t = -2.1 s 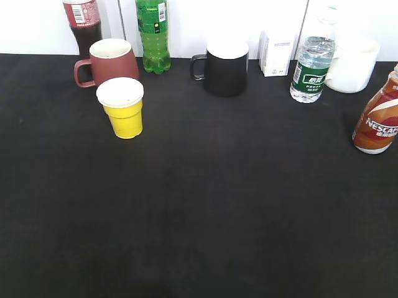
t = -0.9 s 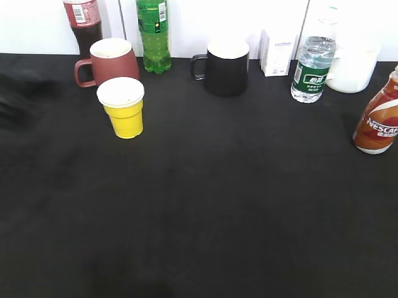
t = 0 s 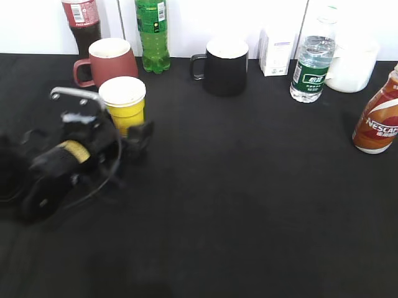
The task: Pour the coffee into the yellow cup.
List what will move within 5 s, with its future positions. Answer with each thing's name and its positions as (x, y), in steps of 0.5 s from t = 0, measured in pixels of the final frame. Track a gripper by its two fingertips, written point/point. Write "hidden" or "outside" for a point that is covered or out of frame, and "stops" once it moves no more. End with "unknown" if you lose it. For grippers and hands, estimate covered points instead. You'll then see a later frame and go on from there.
yellow paper cup: (124, 107) (135, 98) (164, 108) (192, 118) (207, 124) (207, 124) (207, 124) (208, 121) (231, 109) (276, 109) (291, 127)
brown Nescafe coffee bottle: (382, 112) (382, 112) (382, 112) (382, 112) (382, 112) (382, 112) (386, 113) (389, 107) (379, 70) (367, 53) (358, 59)
robot's left gripper: (117, 120)/(149, 127) (139, 104)/(160, 110) (215, 131)/(230, 149) (214, 135)/(229, 154) (214, 135)/(229, 154) (214, 135)/(229, 154) (214, 135)/(229, 153) (217, 132)/(232, 150) (227, 116)/(242, 133) (288, 143)/(306, 167) (289, 143)/(307, 167)
robot's right gripper: outside outside outside outside (392, 127)/outside (370, 161)/outside (354, 115)/(392, 117) (372, 129)/outside (346, 85)/(380, 64) (333, 60)/(359, 20) (336, 67)/(352, 26)

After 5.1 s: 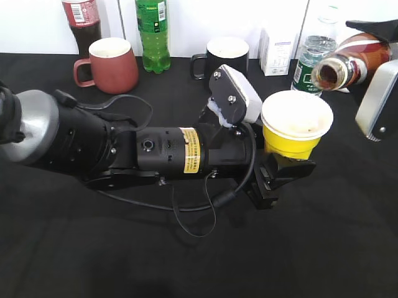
yellow paper cup: (294, 132) (295, 132) (296, 132) (296, 132) (296, 133) (235, 100) (152, 70) (123, 77) (126, 94) (124, 97) (123, 97)
brown Nescafe coffee bottle: (356, 60) (356, 58) (357, 52) (356, 52) (355, 50) (365, 36) (365, 34) (366, 33) (367, 32) (367, 32) (369, 54)
robot's left gripper: (289, 143)/(307, 167) (290, 143)/(308, 167) (291, 143)/(309, 168) (291, 143)/(309, 168) (291, 143)/(309, 168) (231, 109)/(246, 126) (148, 89)/(164, 99) (130, 94)/(147, 102) (130, 104)/(147, 112) (127, 107)/(147, 116) (119, 107)/(143, 118)
robot's right gripper: (338, 66)/(352, 25) (342, 52)/(355, 11) (343, 51)/(355, 10) (344, 51)/(355, 10) (338, 55)/(353, 13) (323, 56)/(352, 27) (323, 56)/(353, 27) (323, 55)/(353, 27) (323, 55)/(353, 28) (323, 55)/(353, 28) (327, 50)/(357, 24)

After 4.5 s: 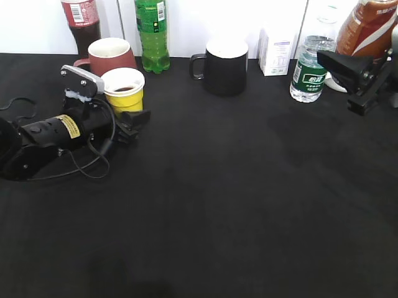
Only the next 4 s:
brown Nescafe coffee bottle: (367, 32) (369, 53) (371, 74) (368, 88) (363, 90) stops
robot's left gripper: (127, 107)/(147, 116) (119, 107)/(143, 118) (101, 117)/(126, 129) (54, 53)/(87, 63) outside outside outside stops
robot's right gripper: (323, 55)/(353, 28) (326, 51)/(356, 25) (361, 69)/(393, 69) (336, 103)/(366, 101) (354, 135)/(390, 136) outside outside stops

